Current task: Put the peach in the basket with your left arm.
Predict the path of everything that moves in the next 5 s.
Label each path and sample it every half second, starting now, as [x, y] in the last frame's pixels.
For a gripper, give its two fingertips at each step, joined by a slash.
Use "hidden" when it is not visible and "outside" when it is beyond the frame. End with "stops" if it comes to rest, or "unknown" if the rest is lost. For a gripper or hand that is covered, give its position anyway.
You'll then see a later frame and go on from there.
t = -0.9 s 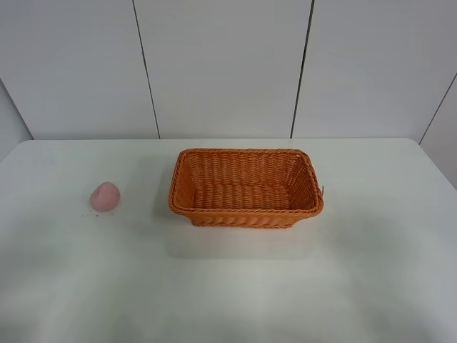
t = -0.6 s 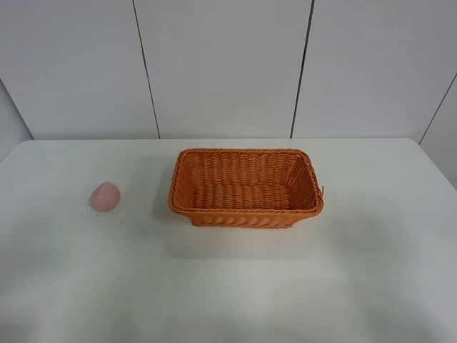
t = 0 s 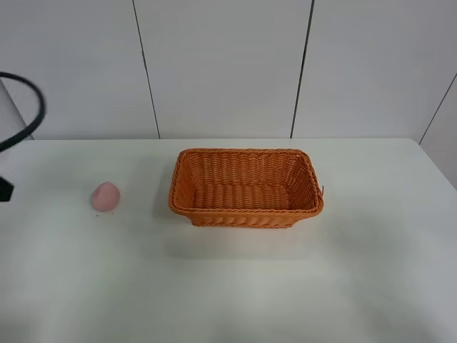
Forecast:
pink peach: [105, 197] [105, 197] [105, 197] [105, 197] [105, 193] [117, 153] [192, 158] [229, 185] [231, 194] [231, 197] [231, 200]
left gripper: outside [44, 169]/[83, 169] [75, 188]/[108, 187] [89, 193]/[117, 192] [97, 192]/[108, 196] [109, 149]/[120, 156] [187, 155]/[194, 162] [219, 181]/[238, 188] [183, 168]/[209, 173] [134, 138]/[162, 141] [90, 118]/[120, 119]

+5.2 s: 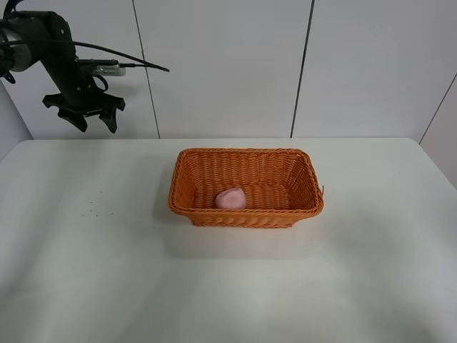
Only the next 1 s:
left gripper: [84, 131]/[114, 132] [42, 130]/[80, 131] outside

